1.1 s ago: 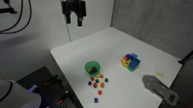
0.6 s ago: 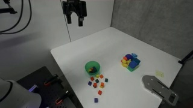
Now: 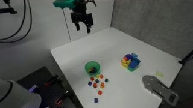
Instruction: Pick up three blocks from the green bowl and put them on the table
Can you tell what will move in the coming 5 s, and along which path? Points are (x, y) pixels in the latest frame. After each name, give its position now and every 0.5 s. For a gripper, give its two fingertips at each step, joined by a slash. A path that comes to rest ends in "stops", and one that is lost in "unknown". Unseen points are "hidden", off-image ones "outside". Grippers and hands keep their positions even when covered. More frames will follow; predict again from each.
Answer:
yellow block: (90, 70) (90, 70) (90, 70) (90, 70) (90, 70) (90, 70) (91, 70) (92, 70) (92, 68) (95, 68) (98, 74)
dark brown block: (91, 72) (91, 72) (91, 72) (91, 72) (91, 72) (91, 72) (91, 72) (92, 72) (92, 71) (94, 71) (98, 78)
dark brown block: (93, 71) (93, 71) (93, 71) (93, 71) (93, 71) (93, 71) (94, 71) (94, 71) (95, 69) (97, 70) (101, 76)
gripper: (89, 33)/(79, 31) (91, 45)/(82, 42) (93, 55)/(85, 52) (94, 63)/(86, 60) (96, 69)/(89, 66) (96, 72)/(89, 69) (96, 73)/(89, 70) (94, 73)/(90, 71) (95, 70)/(91, 68) (97, 67)/(93, 65) (102, 72)/(97, 70)

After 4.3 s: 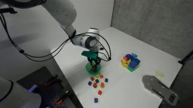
yellow block: (93, 66) (97, 72) (101, 79) (105, 85) (106, 91) (107, 95) (105, 92) stops
dark brown block: (93, 69) (97, 75) (101, 82) (105, 88) (107, 95) (107, 99) (102, 101) (101, 102) stops
dark brown block: (95, 67) (100, 74) (104, 81) (107, 87) (110, 94) (111, 98) (113, 98) stops
gripper: (96, 67)/(92, 66) (100, 69)/(96, 67) (105, 78)/(100, 75) (108, 90)/(103, 86) (112, 100)/(107, 95) (110, 99)/(106, 94) (110, 98)/(105, 91) (113, 94)/(106, 86) (113, 81)/(103, 75) (102, 66)/(92, 62) (89, 47)/(80, 42)

